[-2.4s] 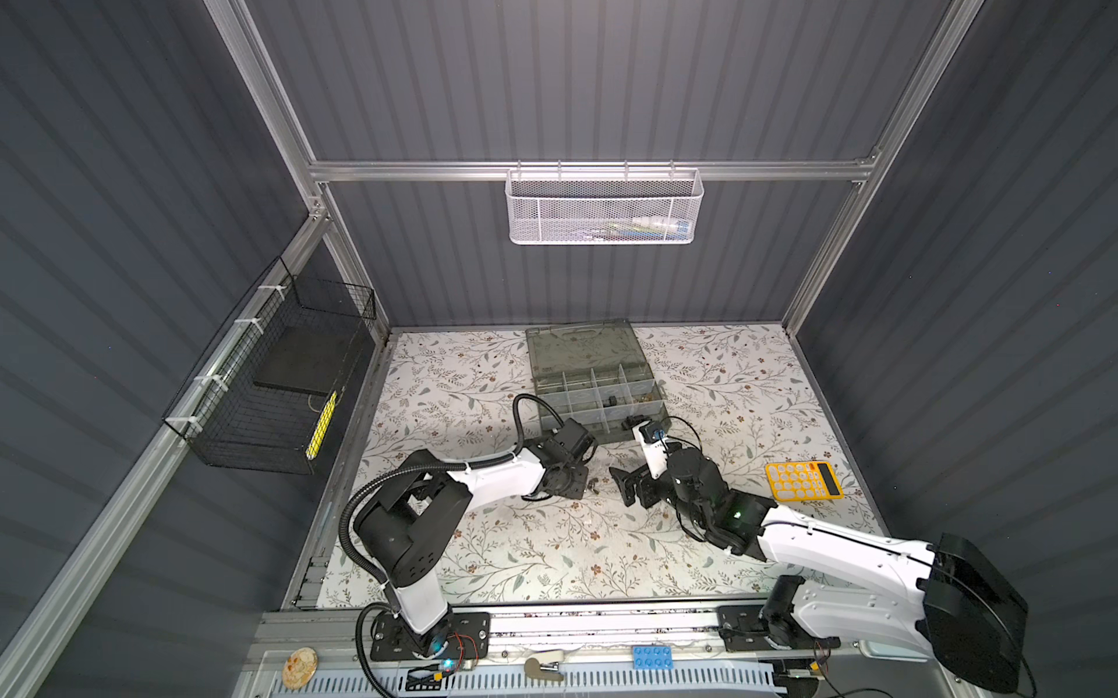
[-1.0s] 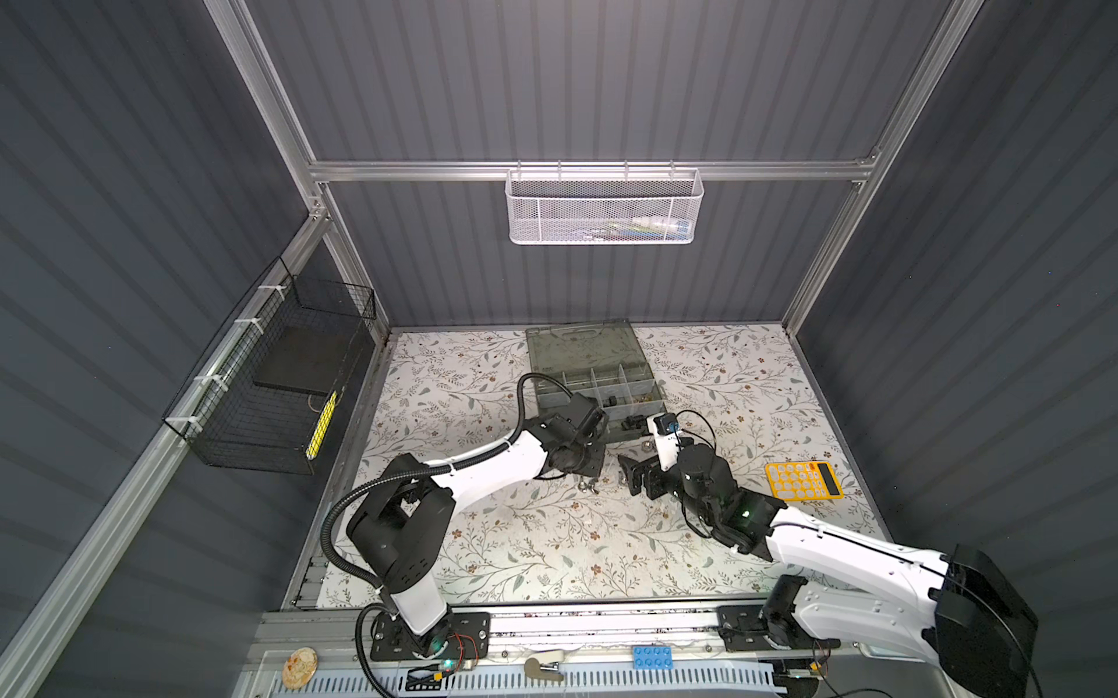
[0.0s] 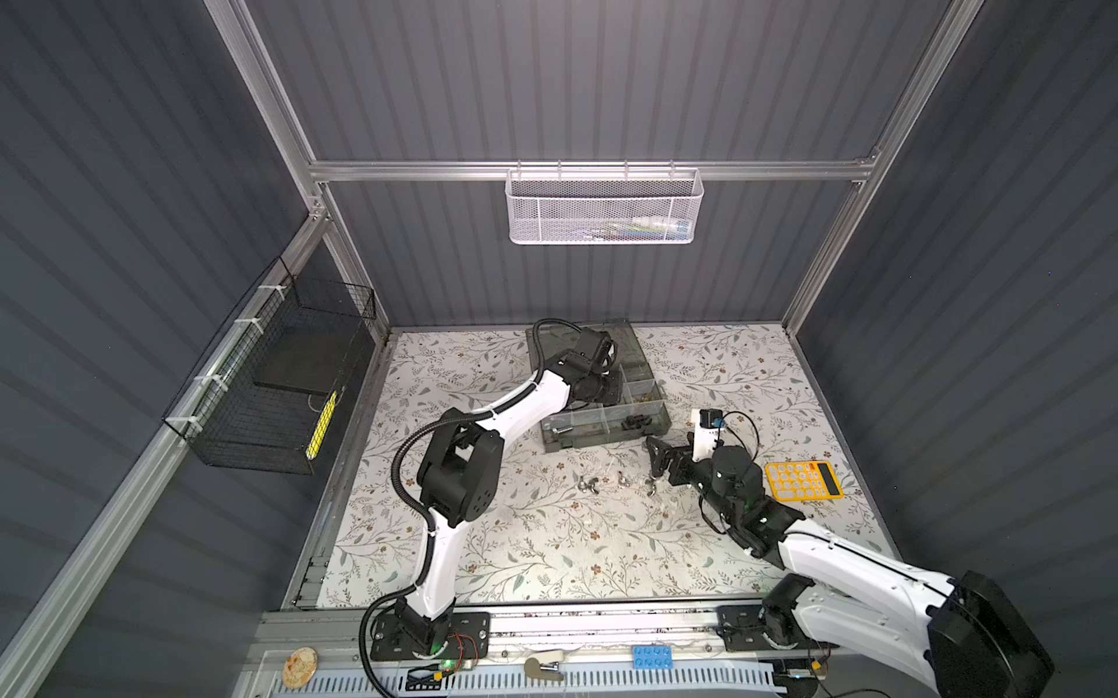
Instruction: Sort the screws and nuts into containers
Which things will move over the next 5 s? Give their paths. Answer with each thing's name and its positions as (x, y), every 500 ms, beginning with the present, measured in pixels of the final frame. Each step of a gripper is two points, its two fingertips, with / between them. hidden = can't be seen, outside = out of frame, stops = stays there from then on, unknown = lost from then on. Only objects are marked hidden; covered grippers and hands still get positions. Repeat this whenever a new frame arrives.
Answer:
robot's left gripper: (610, 390)/(619, 390) (609, 393)/(618, 393) (607, 392)/(624, 392) (602, 380)/(626, 380) (583, 381)/(622, 382) (584, 435)/(623, 437) (590, 452)/(629, 455) stops
robot's right gripper: (648, 438)/(686, 434) (646, 439)/(684, 436) (646, 439)/(684, 436) (648, 440)/(686, 437) (645, 437)/(685, 437) (677, 456)/(713, 464) (676, 470)/(708, 480) (657, 475)/(685, 486) (663, 477)/(686, 485) (669, 478)/(683, 482) (674, 475)/(679, 476)

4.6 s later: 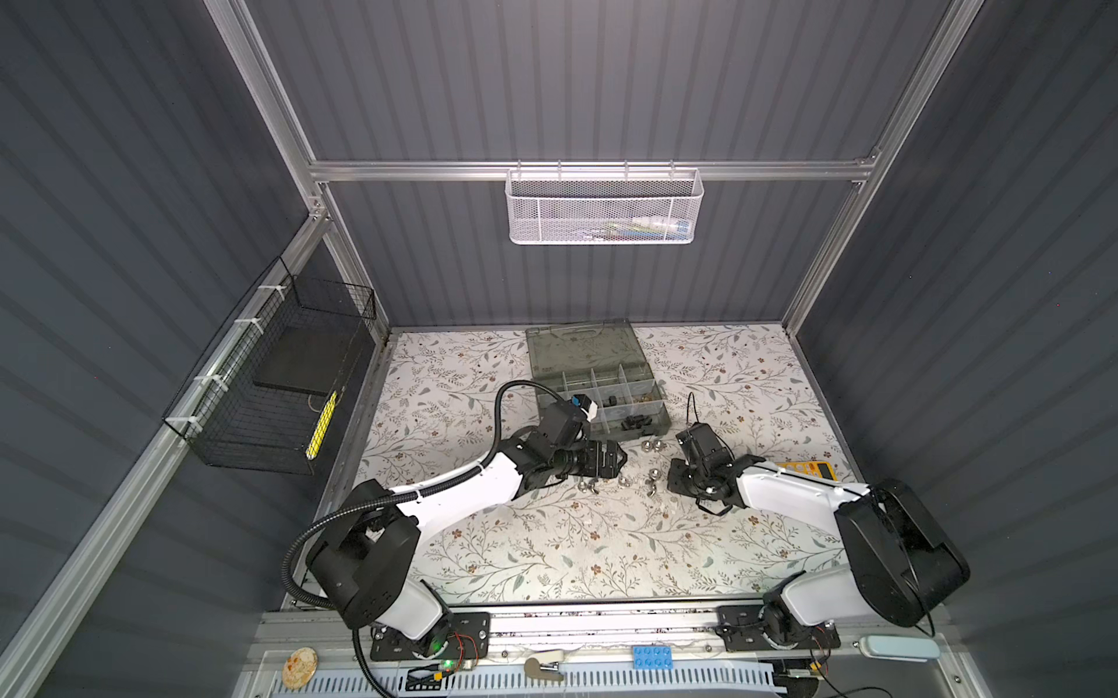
robot's left gripper: (588, 456)/(626, 459) (588, 456)/(626, 459) (583, 445)/(623, 449) (550, 425)/(590, 422) (536, 423)/(575, 417) (536, 429)/(573, 422) (536, 435)/(572, 428) (534, 442)/(570, 434) (532, 443)/(569, 435) (531, 448)/(568, 440) (552, 463)/(584, 459)
robot's right gripper: (670, 479)/(683, 482) (674, 475)/(678, 476) (671, 470)/(674, 471) (629, 424)/(632, 425) (587, 397)/(589, 398) (581, 397)/(583, 398) (582, 397)/(586, 399) (580, 395)/(587, 398) (583, 384)/(594, 388) (597, 390)/(618, 395) (610, 434)/(648, 427)

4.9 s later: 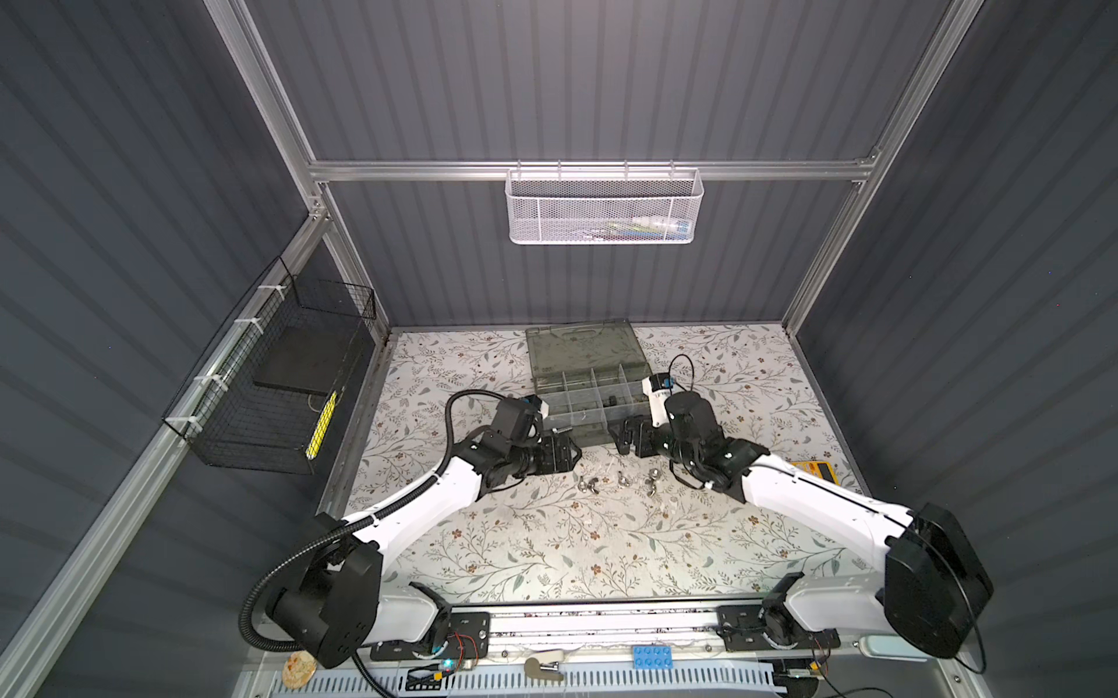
robot's left gripper: (548, 460)/(581, 455) (564, 474)/(588, 471) (572, 478)/(590, 477) (573, 476)/(586, 476) (576, 478)/(585, 479) (578, 480)/(581, 480) (587, 468)/(589, 468) (601, 404)/(604, 404) (587, 392)/(589, 392) stops
robot's right gripper: (608, 427)/(645, 422) (626, 450)/(665, 438) (627, 446)/(666, 434) (627, 444)/(667, 432) (627, 443)/(666, 431) (627, 443)/(666, 431) (627, 442)/(667, 430) (637, 437)/(676, 429) (635, 438)/(673, 430) stops

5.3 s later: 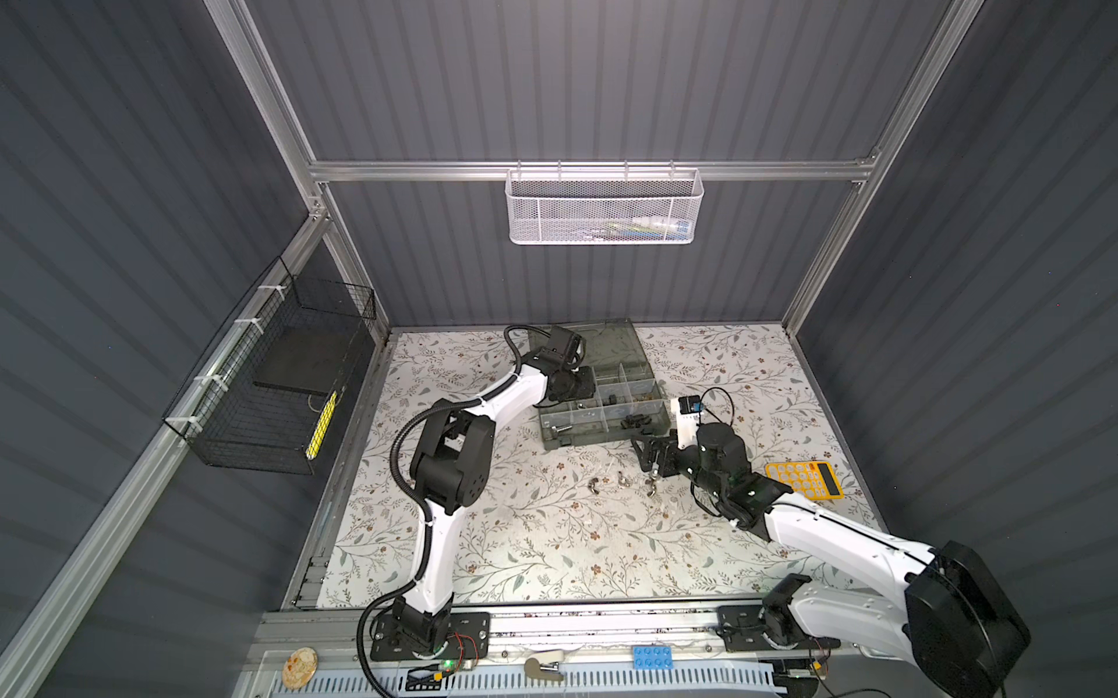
silver hex nut: (652, 487) (652, 487) (652, 487) (652, 487) hidden hidden hidden hidden hidden hidden (582, 403)
robot's left gripper: (579, 391)/(594, 388) (576, 393)/(605, 390) (556, 431)/(594, 428) (554, 461)/(589, 456) (553, 458)/(587, 453) (553, 458)/(587, 454) (552, 459)/(587, 454) (552, 455)/(585, 447) (550, 439)/(576, 423) (549, 445)/(574, 428) (546, 455)/(573, 438)
robot's right gripper: (632, 438)/(668, 432) (638, 441)/(675, 438) (652, 447)/(686, 449) (647, 479)/(671, 479) (650, 483)/(666, 483) (652, 481)/(657, 481) (650, 475)/(654, 475) (621, 435)/(624, 435) (589, 400)/(592, 401) (585, 396)/(587, 397) (581, 395)/(587, 398)

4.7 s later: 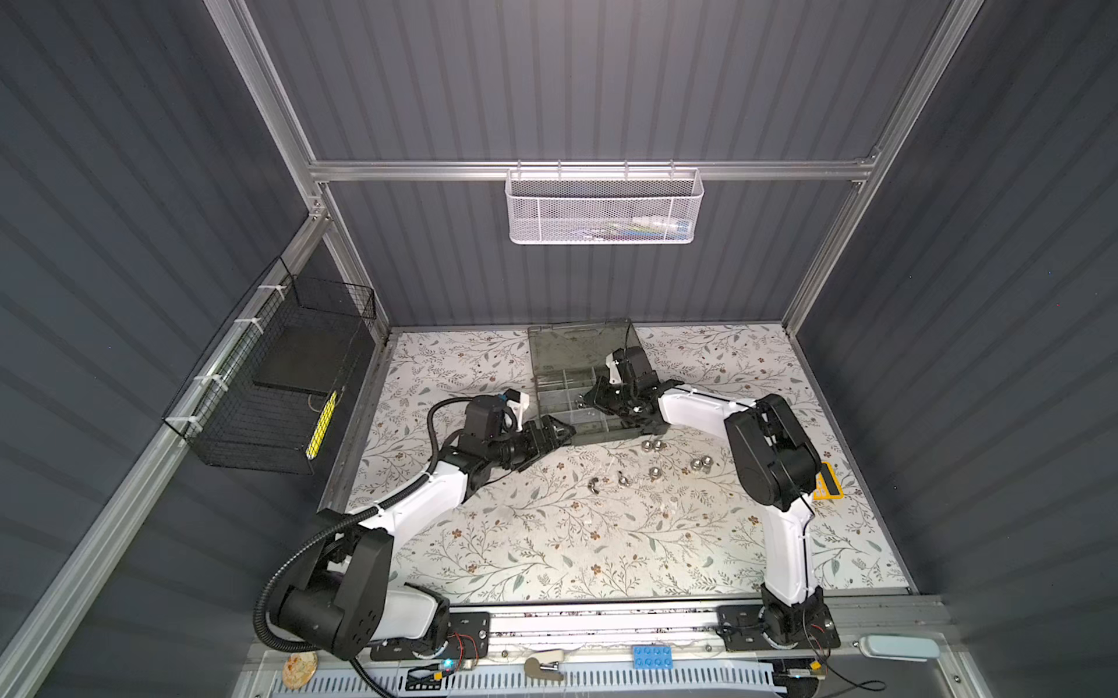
robot's left gripper: (549, 448)/(574, 431) (546, 459)/(573, 442) (543, 468)/(574, 456) (556, 485)/(593, 482) (556, 487)/(597, 484) (571, 485)/(604, 484) (576, 482)/(599, 481) (584, 484)/(596, 484) (586, 484)/(592, 484) (590, 481)/(592, 482) (597, 469)/(600, 469)
robot's right gripper: (583, 398)/(586, 400) (580, 392)/(587, 396) (591, 374)/(607, 381) (622, 416)/(644, 423) (632, 443)/(668, 447) (640, 466)/(675, 467) (641, 475)/(675, 475) (641, 476)/(676, 475) (643, 477)/(679, 476) (645, 478)/(681, 478) (641, 471)/(675, 471)

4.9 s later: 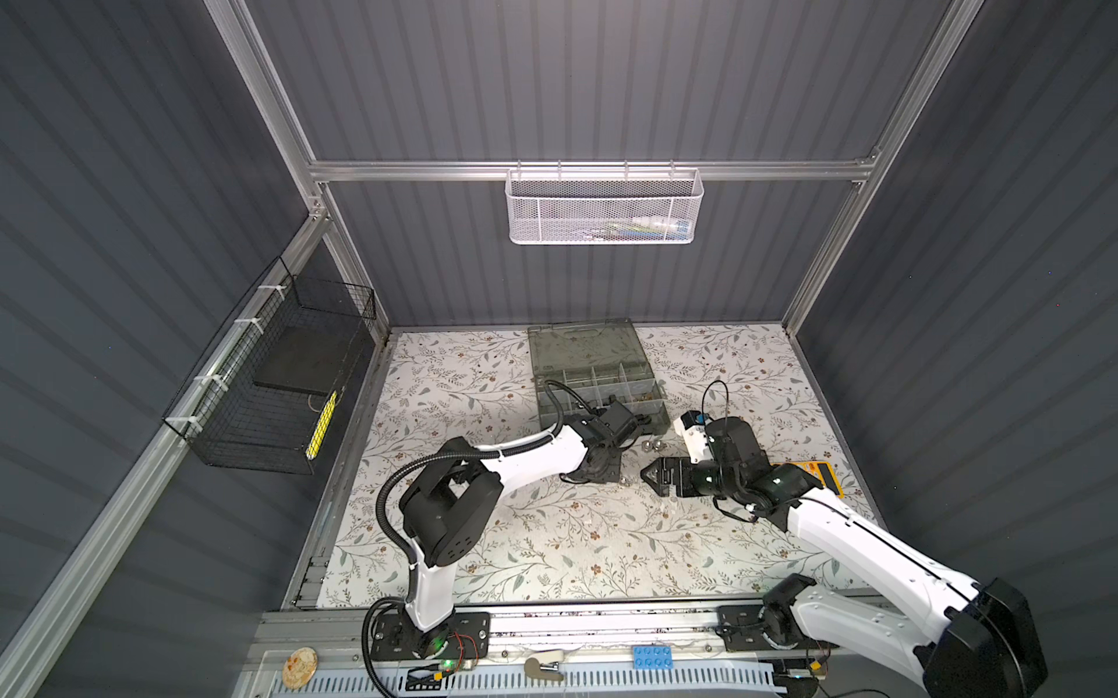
robot's left gripper: (596, 472)/(599, 473) (591, 434)/(594, 434) (588, 401)/(591, 400) (580, 399)/(582, 398) (578, 405)/(584, 403) (576, 404)/(589, 401) (570, 389)/(594, 383) (580, 393)/(616, 386) (569, 441)/(603, 427) (562, 478)/(590, 459) (563, 477)/(589, 457)
robot's right gripper: (642, 474)/(677, 473) (636, 453)/(668, 452) (618, 423)/(648, 428) (607, 416)/(635, 425) (612, 420)/(640, 430) (616, 422)/(644, 431) (622, 424)/(652, 432) (633, 433)/(667, 440) (642, 460)/(669, 463) (631, 484)/(649, 483) (623, 483)/(635, 482)

